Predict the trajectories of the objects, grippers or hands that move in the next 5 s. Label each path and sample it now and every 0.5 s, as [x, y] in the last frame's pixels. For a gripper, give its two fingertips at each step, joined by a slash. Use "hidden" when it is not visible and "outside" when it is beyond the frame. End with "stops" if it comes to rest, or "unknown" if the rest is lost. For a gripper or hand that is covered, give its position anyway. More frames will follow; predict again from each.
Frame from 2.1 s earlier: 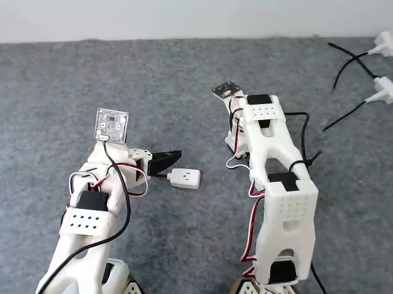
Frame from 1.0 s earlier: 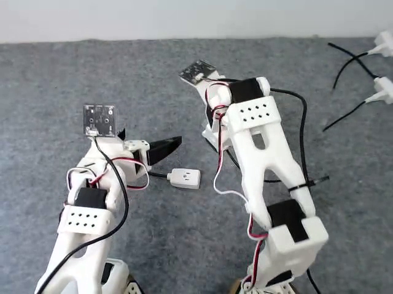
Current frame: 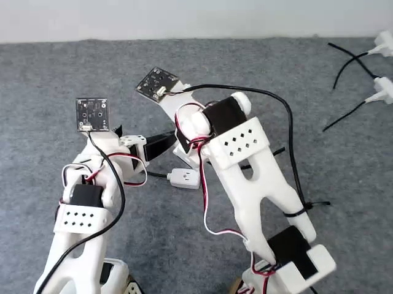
white plug with black cord: [199, 159] hidden hidden [204, 153] [187, 165] [187, 170] [192, 172] [194, 173] [194, 171] stops
left gripper: [122, 125]/[179, 132] [129, 130]/[184, 143] [114, 135]/[168, 140] [66, 138]/[120, 117] stops
right gripper: [192, 159]/[201, 153] [193, 157]/[202, 151] [194, 155]/[204, 150] [197, 153]/[207, 149] [181, 165]/[191, 162] [182, 169]/[192, 166] [186, 173]/[196, 169] [189, 174]/[199, 171] [189, 171]/[199, 169] [189, 169]/[199, 168] [188, 168]/[198, 167]

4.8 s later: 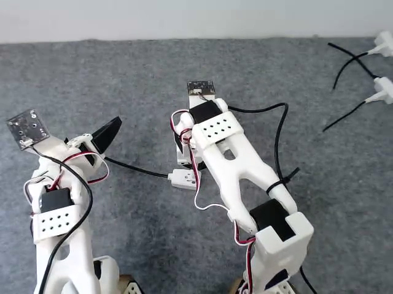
white plug with black cord: [195, 168] [192, 169] [189, 170] [195, 168] [190, 168] [195, 168] [196, 168] [195, 168] [196, 169] [193, 172] [190, 178]
right gripper: [189, 168]/[200, 167] [186, 168]/[197, 167] [184, 167]/[194, 166] [190, 165]/[200, 164] [185, 162]/[195, 161] [189, 163]/[200, 163] [191, 163]/[201, 163] [189, 162]/[200, 162] [190, 162]/[200, 162] [187, 168]/[197, 167] [184, 177]/[193, 176]

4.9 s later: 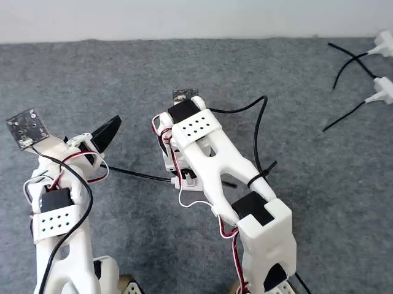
white socket with black cord: [184, 182] [184, 182] [184, 181] [184, 181] [184, 180] [183, 180] [181, 180] [181, 180] [188, 176] [194, 173] [194, 173]
white plug with black cord: [190, 178] [190, 178] [190, 176] [191, 175] [191, 175] [190, 175] [189, 175] [189, 174] [197, 170] [203, 167] [204, 167]
left gripper: [66, 137]/[119, 115] [66, 137]/[119, 115] [66, 137]/[119, 115] [66, 137]/[119, 115] [66, 137]/[119, 115] [66, 137]/[119, 115] [66, 137]/[119, 115] [66, 137]/[119, 115] [66, 137]/[119, 115] [86, 130]/[141, 123] [103, 141]/[157, 149]
right gripper: [184, 176]/[193, 176] [184, 177]/[193, 176] [184, 176]/[194, 175] [185, 175]/[195, 175] [185, 175]/[196, 174] [184, 176]/[195, 175] [182, 178]/[194, 177] [182, 178]/[195, 176] [185, 160]/[208, 156] [212, 122]/[249, 121] [238, 121]/[288, 126]

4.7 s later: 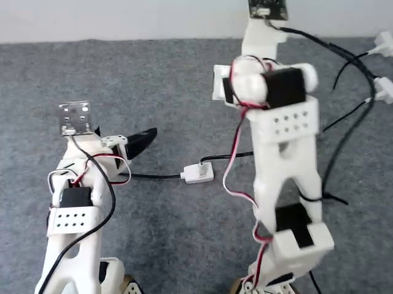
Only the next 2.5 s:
left gripper: [99, 126]/[157, 129] [105, 150]/[158, 163] [112, 174]/[159, 197] [117, 194]/[160, 225] stops
right gripper: [228, 104]/[272, 105] [245, 133]/[299, 139] [262, 163]/[326, 173] [276, 190]/[346, 203] [279, 203]/[342, 218] [282, 207]/[341, 224]

